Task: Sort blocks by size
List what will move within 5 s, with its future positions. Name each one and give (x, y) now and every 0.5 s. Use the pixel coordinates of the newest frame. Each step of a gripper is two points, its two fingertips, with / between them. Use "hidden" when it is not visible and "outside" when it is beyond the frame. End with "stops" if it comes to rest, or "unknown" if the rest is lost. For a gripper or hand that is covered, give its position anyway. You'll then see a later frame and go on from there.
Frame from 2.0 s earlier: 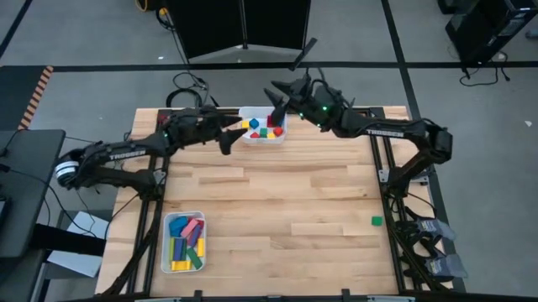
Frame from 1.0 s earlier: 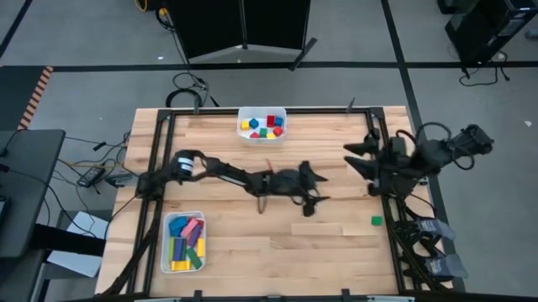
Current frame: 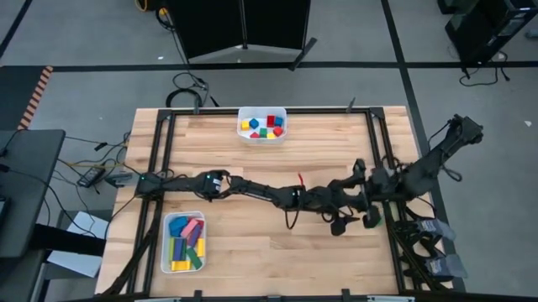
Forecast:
robot's left gripper: (357, 199)/(360, 217) (361, 198)/(363, 209) (353, 194)/(353, 195) (359, 205)/(359, 206) (322, 185)/(322, 185) (279, 169)/(279, 169) (249, 167)/(249, 167) (247, 164)/(247, 164) (247, 161)/(247, 161) (247, 166)/(247, 166) (256, 173)/(256, 173)
robot's right gripper: (334, 197)/(332, 185) (346, 220)/(344, 206) (357, 238)/(356, 225) (363, 242)/(364, 231) (382, 234)/(385, 223) (374, 227)/(376, 210) (378, 225)/(382, 209) (378, 230)/(382, 213) (378, 231)/(380, 218) (365, 226)/(366, 219) (284, 180)/(285, 172)

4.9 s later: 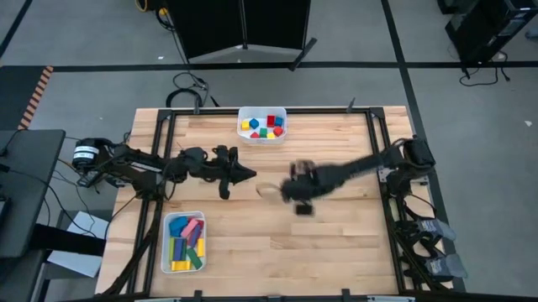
robot's left gripper: (256, 174)/(256, 174) (237, 160)/(237, 160) (222, 156)/(222, 156) (213, 160)/(213, 160) (209, 162)/(209, 162) (205, 167)/(205, 167) (208, 176)/(208, 176) (208, 178)/(208, 178) (209, 183)/(209, 184) stops
robot's right gripper: (301, 195)/(301, 187) (255, 136)/(257, 129) (253, 125)/(259, 115) (266, 133)/(270, 122) (309, 171)/(309, 170) (319, 182)/(319, 182) (331, 176)/(331, 176) (336, 179)/(336, 178) stops

